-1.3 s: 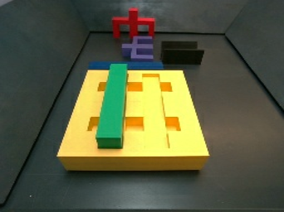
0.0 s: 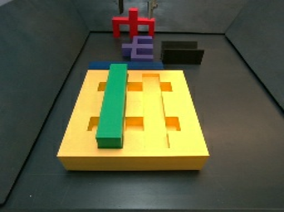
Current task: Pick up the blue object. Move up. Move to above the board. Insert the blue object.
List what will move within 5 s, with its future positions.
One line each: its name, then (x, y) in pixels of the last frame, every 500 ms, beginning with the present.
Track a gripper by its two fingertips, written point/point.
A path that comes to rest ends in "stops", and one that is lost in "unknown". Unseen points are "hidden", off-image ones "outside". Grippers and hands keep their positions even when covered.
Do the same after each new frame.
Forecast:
robot gripper: (121, 13)/(150, 18) (124, 23)/(146, 33) (127, 32)/(142, 45) (127, 39)/(136, 54) (127, 48)/(129, 64) (126, 55)/(124, 72) (124, 58)/(121, 76) (124, 61)/(122, 75) (123, 64)/(122, 72) (122, 63)/(121, 69) (120, 63)/(120, 69)

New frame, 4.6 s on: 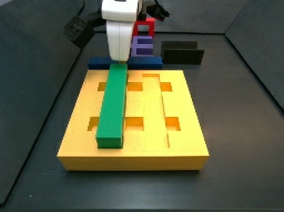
blue rectangular bar: (125, 65) (124, 65) (122, 28) (120, 6) hidden hidden hidden hidden (131, 1) (131, 20) (144, 51)
robot gripper: (121, 62)/(120, 69) (120, 63)/(119, 69) (119, 25)/(118, 30) (118, 2)/(117, 7) outside outside outside outside outside (116, 9)/(154, 10) (129, 47)/(161, 48)

